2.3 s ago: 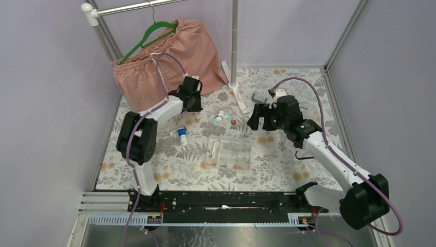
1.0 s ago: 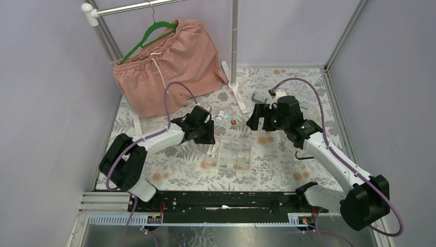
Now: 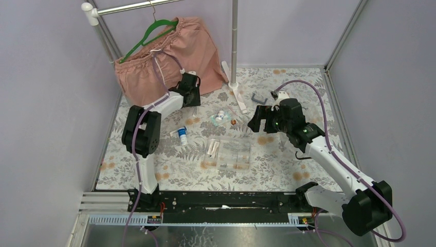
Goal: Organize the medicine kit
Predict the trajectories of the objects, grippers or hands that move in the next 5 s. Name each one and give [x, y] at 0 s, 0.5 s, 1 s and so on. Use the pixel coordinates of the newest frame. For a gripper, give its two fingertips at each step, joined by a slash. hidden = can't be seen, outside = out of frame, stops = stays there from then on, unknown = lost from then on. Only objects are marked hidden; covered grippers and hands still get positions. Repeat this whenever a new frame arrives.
small slim tube: [195, 111] [195, 111] [195, 111] [195, 111] hidden [194, 111] [194, 111] [194, 111] [195, 110] [204, 123] [211, 137]
robot's left gripper: [189, 103]/[195, 102] [188, 105]/[193, 105] [192, 107]/[195, 107] [193, 107]/[194, 107] [196, 111]/[198, 111] [189, 103]/[193, 103] [188, 105]/[192, 105] [191, 109]/[193, 109] [194, 109]/[194, 109] [205, 119]/[205, 119] [211, 137]/[211, 137]

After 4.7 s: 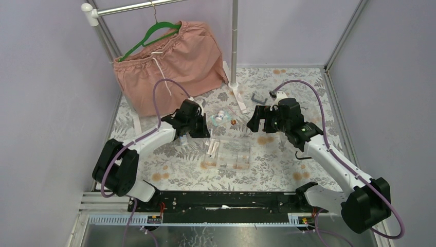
white bottle with blue label: [183, 136] hidden hidden hidden hidden hidden [218, 119] [222, 133] [228, 149] [229, 154] [229, 156]
small slim tube: [211, 134] [211, 140] [213, 146] [213, 147] [213, 147] [213, 147] [213, 147] hidden hidden hidden hidden
robot's left gripper: [210, 135]/[210, 135] [212, 141]/[212, 141] [212, 144]/[213, 144] [192, 130]/[198, 128] [177, 138]/[190, 134] [178, 142]/[186, 140] [190, 130]/[194, 130] [221, 139]/[224, 142] [225, 150]/[225, 155] [226, 154]/[226, 158] [225, 153]/[225, 162]
robot's right gripper: [248, 124]/[264, 124] [247, 125]/[263, 124] [247, 125]/[263, 124] [247, 125]/[263, 124] [247, 125]/[262, 125] [246, 125]/[262, 124] [247, 125]/[263, 124] [248, 124]/[264, 123] [257, 118]/[275, 119] [262, 117]/[280, 119] [262, 118]/[280, 120]

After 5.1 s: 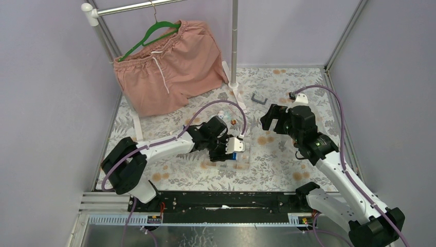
robot's left gripper: [226, 151]/[225, 161] [212, 121]/[220, 131] [177, 107]/[191, 106] [175, 109]/[189, 107] stops
robot's right gripper: [262, 118]/[280, 120] [255, 124]/[273, 123] [230, 138]/[244, 129] [229, 161]/[235, 149] [227, 159]/[232, 151] [228, 158]/[231, 153] [228, 157]/[230, 153] [229, 158]/[230, 155] [229, 158]/[231, 155] [223, 154]/[227, 147] [222, 155]/[224, 151]

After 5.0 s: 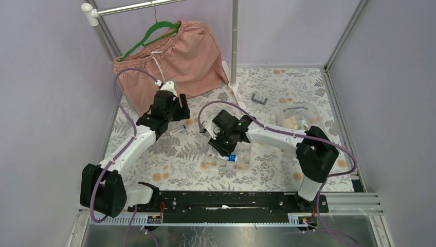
robot's right gripper: [222, 155]/[224, 151] [223, 157]/[225, 153] [223, 159]/[225, 155] [221, 154]/[224, 148] [232, 156]/[234, 152] [232, 158]/[234, 155] [232, 159]/[233, 156] [223, 139]/[226, 134] [224, 113]/[236, 109] [214, 111]/[228, 109] [216, 117]/[226, 115]

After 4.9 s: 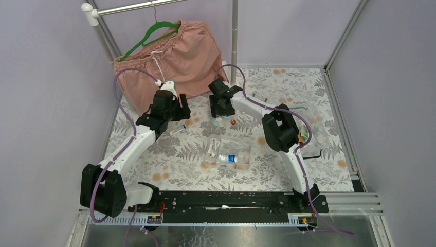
flat teal-edged packet: [221, 118] [221, 118] [221, 118] [221, 118] [221, 118] [221, 118] [223, 118] [225, 115] [217, 116] [210, 115] [211, 115]
small white vial: [220, 116] hidden hidden hidden [256, 136] stops
robot's left gripper: [175, 111]/[189, 110] [175, 111]/[189, 109] [178, 112]/[191, 110] [190, 114]/[203, 113] [205, 111]/[216, 111] [206, 116]/[216, 118] [209, 118]/[214, 119] [212, 114]/[212, 114] [209, 106]/[209, 106] [208, 109]/[208, 109] [211, 106]/[211, 106]
robot's right gripper: [215, 116]/[227, 115] [220, 116]/[225, 116] [244, 120]/[249, 119] [251, 136]/[260, 135] [250, 129]/[260, 128] [248, 132]/[258, 132] [248, 133]/[258, 133] [248, 134]/[259, 134] [247, 134]/[258, 133] [234, 124]/[248, 126] [232, 114]/[247, 110]

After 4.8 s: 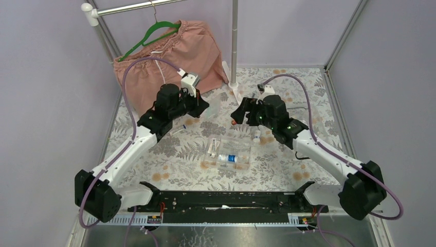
flat teal-edged packet: [210, 111] [212, 122] [211, 125] [214, 128] [226, 133] [234, 139] [236, 145] [234, 149] stops
robot's left gripper: [210, 104]/[210, 104] [210, 110]/[210, 110] [211, 115]/[211, 115] [212, 119]/[212, 119] [201, 101]/[211, 119] [179, 99]/[196, 107] [173, 102]/[191, 107] stops
robot's right gripper: [232, 114]/[246, 115] [232, 122]/[239, 111] [220, 128]/[223, 112] [215, 124]/[216, 124] [227, 128]/[227, 128] [237, 135]/[237, 135] [237, 141]/[237, 141] [234, 144]/[234, 144] [234, 143]/[234, 143] [234, 145]/[234, 145] [234, 144]/[235, 140]

